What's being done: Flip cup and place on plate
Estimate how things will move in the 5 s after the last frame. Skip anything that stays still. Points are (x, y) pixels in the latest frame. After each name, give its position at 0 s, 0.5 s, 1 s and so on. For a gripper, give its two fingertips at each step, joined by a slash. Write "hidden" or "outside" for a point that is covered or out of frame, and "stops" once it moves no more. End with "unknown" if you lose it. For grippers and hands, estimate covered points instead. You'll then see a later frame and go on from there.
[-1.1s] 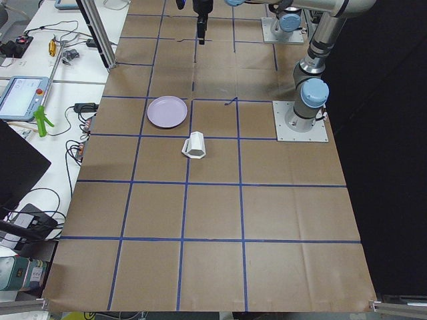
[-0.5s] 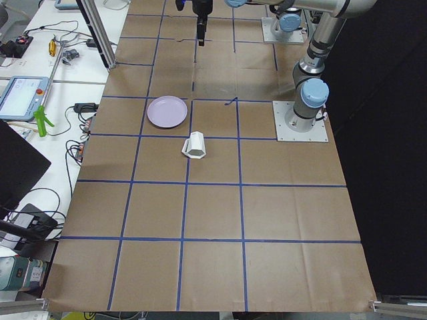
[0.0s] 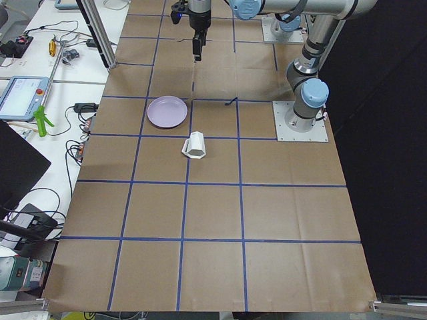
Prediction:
white faceted cup: (194, 145) (194, 145) (194, 145) (194, 145) (194, 145) (194, 145) (193, 143) (188, 135) (177, 120) (166, 105) (163, 100)
robot gripper: (198, 61)/(195, 54) (198, 98)/(196, 93) (199, 136)/(196, 132) (198, 155)/(195, 151) (197, 152)/(193, 148) (196, 150)/(192, 146) (194, 147)/(191, 144) (189, 137)/(186, 135) (179, 118)/(176, 117) (170, 100)/(167, 98) (167, 93)/(163, 91)

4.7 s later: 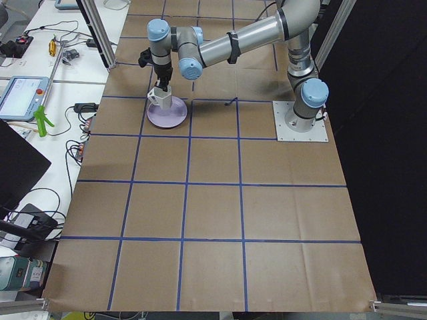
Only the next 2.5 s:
white faceted cup: (161, 98) (164, 101) (167, 104) stops
robot gripper: (165, 91)/(162, 90) (169, 95)/(165, 92) (172, 98)/(167, 95) (169, 98)/(164, 93) (169, 87)/(165, 82) (176, 61)/(171, 55)

